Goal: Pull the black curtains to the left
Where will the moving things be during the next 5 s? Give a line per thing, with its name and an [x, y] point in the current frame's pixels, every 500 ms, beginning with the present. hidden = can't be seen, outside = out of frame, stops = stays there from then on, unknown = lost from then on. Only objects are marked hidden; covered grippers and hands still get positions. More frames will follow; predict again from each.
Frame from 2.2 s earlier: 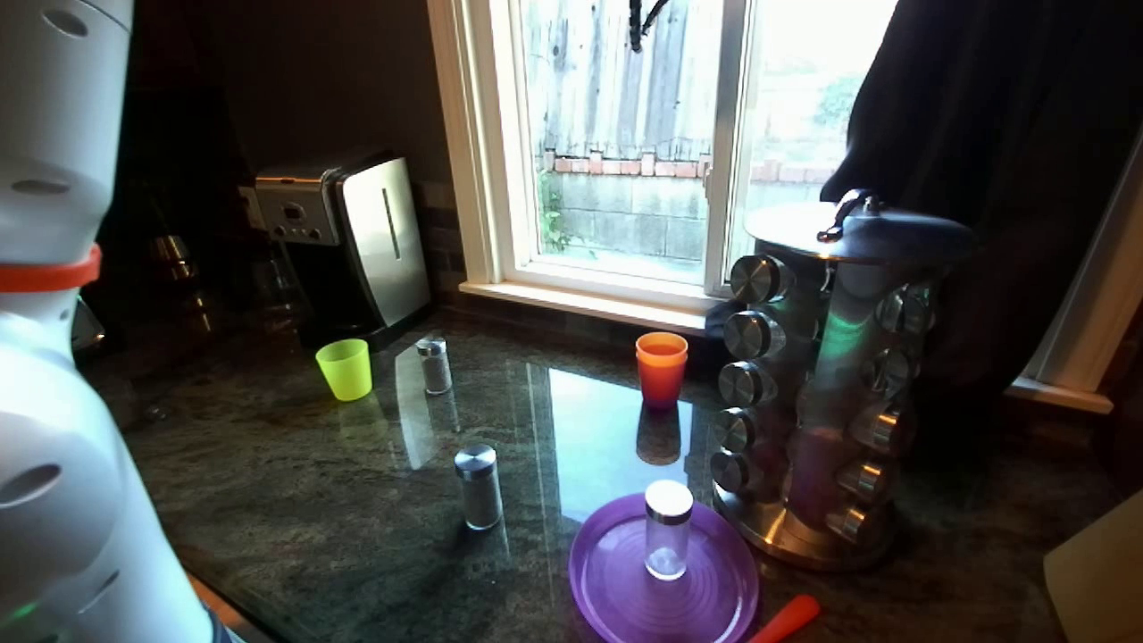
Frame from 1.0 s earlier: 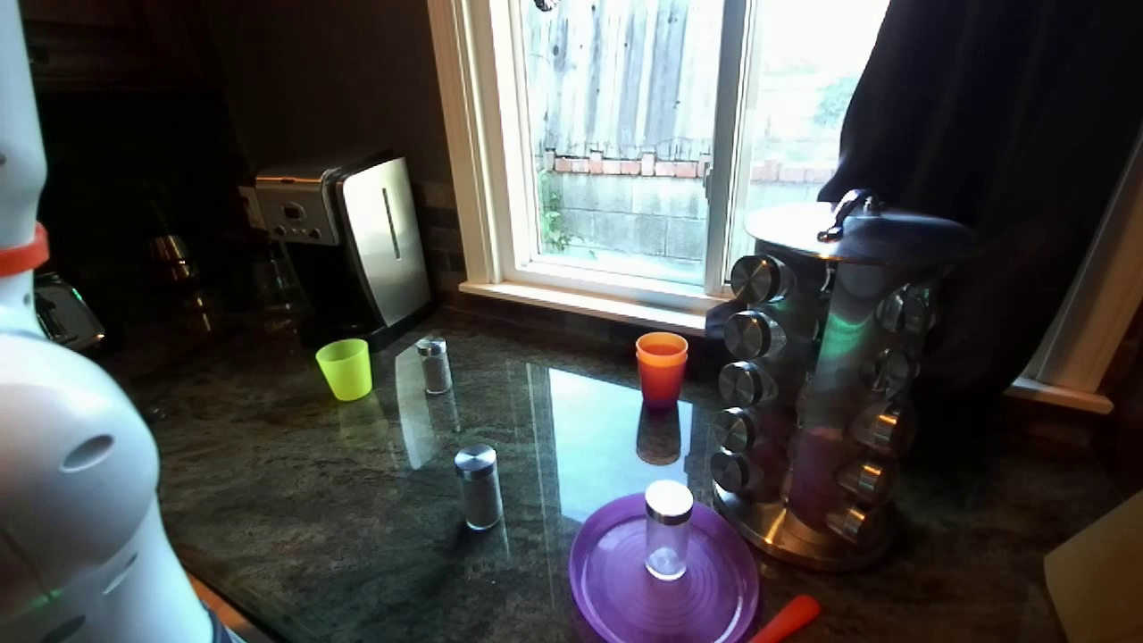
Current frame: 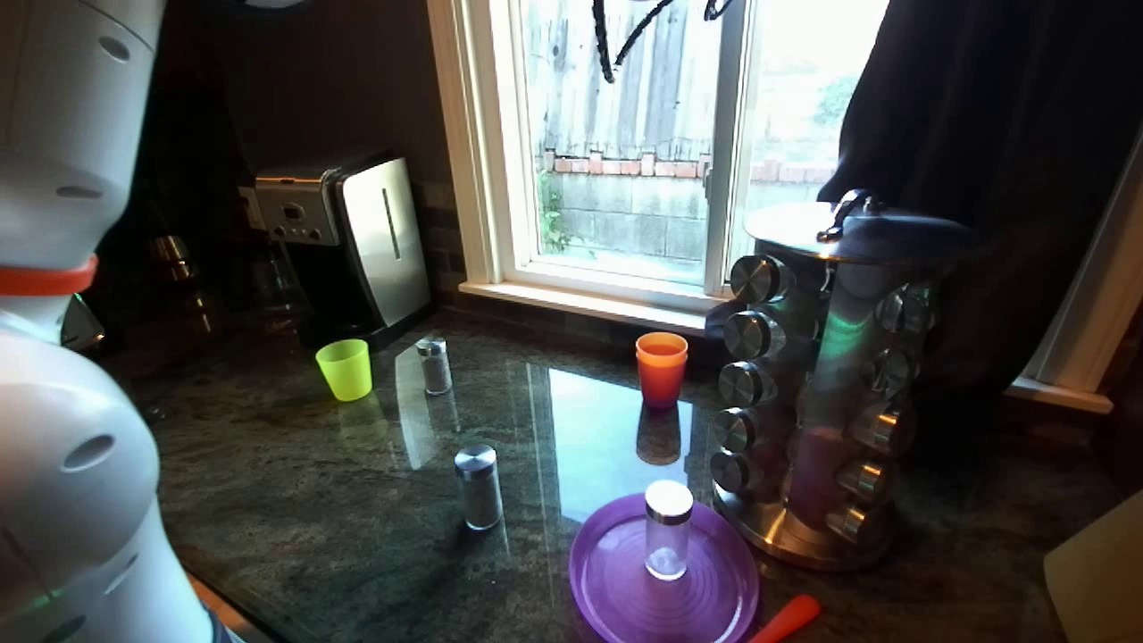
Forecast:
black curtain: [957, 179] [959, 179] [961, 179] [963, 179] [966, 180] [969, 180] [949, 179] [905, 179] [870, 179] [835, 180] [810, 181]

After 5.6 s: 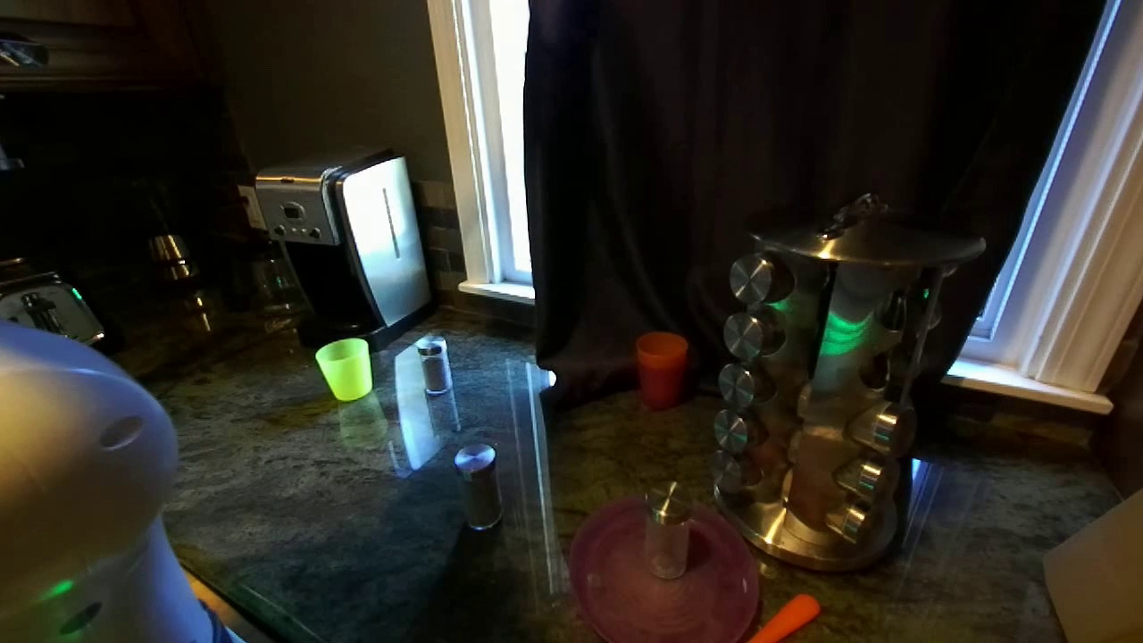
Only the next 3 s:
black curtain: [786, 182] [734, 181] [683, 180] [656, 179] [678, 180] stops

